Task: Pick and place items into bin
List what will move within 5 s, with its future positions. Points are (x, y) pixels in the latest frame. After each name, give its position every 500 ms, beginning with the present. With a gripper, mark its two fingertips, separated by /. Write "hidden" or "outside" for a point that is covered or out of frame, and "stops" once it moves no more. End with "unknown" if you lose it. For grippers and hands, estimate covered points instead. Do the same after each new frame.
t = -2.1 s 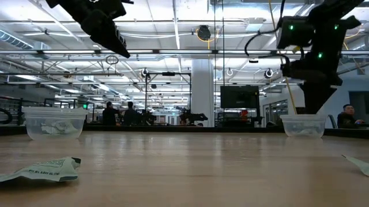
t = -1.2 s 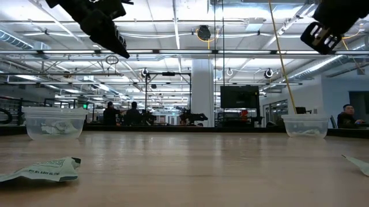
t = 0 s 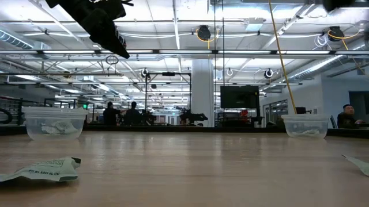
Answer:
pale green printed packet: hidden hidden hidden hidden hidden (295, 98) (311, 108) (302, 124) (303, 127) stops
robot's left gripper: (129, 57)/(129, 56) (129, 56)/(128, 56) (128, 56)/(127, 55) (128, 56)/(127, 55) (128, 56)/(127, 55) (130, 54)/(129, 53) (129, 54)/(129, 53) (128, 55)/(127, 55) (127, 56)/(126, 55) (129, 54)/(128, 53) (126, 67)/(121, 63)
robot's right gripper: outside outside outside outside outside (300, 83)/(300, 83) (311, 94)/(311, 94) (303, 114)/(303, 113) (302, 116)/(304, 113) (270, 83)/(272, 82) (218, 53)/(219, 55)

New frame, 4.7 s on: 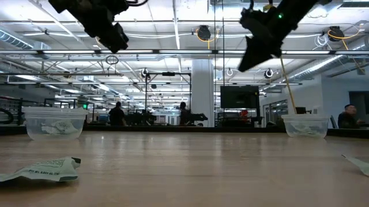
pale green printed packet: (42, 171) (42, 171) (42, 171) (42, 171) (48, 168) (56, 164) (100, 52) (72, 98) (67, 108) (63, 119) (60, 125)
robot's left gripper: (126, 48)/(124, 45) (115, 74)/(107, 70) (113, 110)/(89, 102) (106, 124)/(61, 113) (90, 165)/(26, 157) (87, 161)/(84, 161) (114, 53)/(113, 53) (81, 92)/(80, 92) (86, 103)/(83, 104) (123, 41)/(120, 41) (123, 49)/(121, 49)
robot's right gripper: (241, 70)/(244, 71) (221, 53)/(222, 55) (226, 48)/(227, 51) (227, 39)/(227, 43) (227, 39)/(227, 44) (227, 40)/(227, 44) (227, 41)/(227, 46) (227, 41)/(228, 45) (228, 37)/(228, 42) outside (286, 62)/(279, 67)

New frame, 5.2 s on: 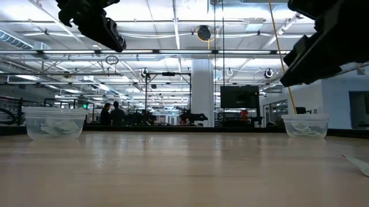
pale green printed packet: (361, 165) (361, 165) (361, 165) (362, 166) (366, 167) (367, 167) (368, 169) hidden hidden hidden hidden
robot's right gripper: (296, 69)/(287, 77) (363, 108)/(328, 119) outside/(331, 164) (360, 184)/(357, 184) (341, 112)/(336, 114) outside/(358, 116) outside outside/(353, 152) outside outside outside

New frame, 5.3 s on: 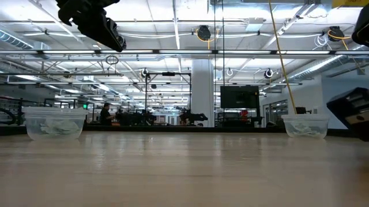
pale green printed packet: hidden (318, 108) (308, 89) (314, 108) (311, 119) (310, 126) stops
robot's left gripper: (122, 50)/(121, 50) (123, 49)/(121, 49) (123, 49)/(121, 49) (123, 49)/(121, 49) (123, 49)/(121, 49) (128, 45)/(127, 45) (86, 24)/(85, 22) (73, 17)/(71, 13) (90, 29)/(87, 25) (93, 51)/(90, 48) (92, 57)/(90, 53)
robot's right gripper: outside (301, 100)/(301, 100) (302, 81)/(302, 81) (312, 98)/(312, 98) (309, 111)/(311, 109) (275, 74)/(277, 73) (274, 47)/(275, 46) (280, 57)/(280, 59) (285, 41)/(284, 45) (285, 50)/(284, 53) (285, 59)/(284, 61)

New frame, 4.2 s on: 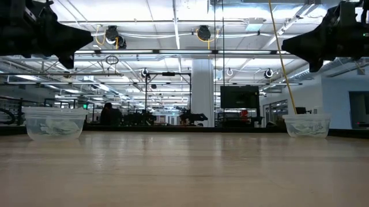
robot's left gripper: (93, 37)/(90, 34) (92, 57)/(90, 54) stops
robot's right gripper: (285, 45)/(284, 49) (285, 55)/(284, 58) stops

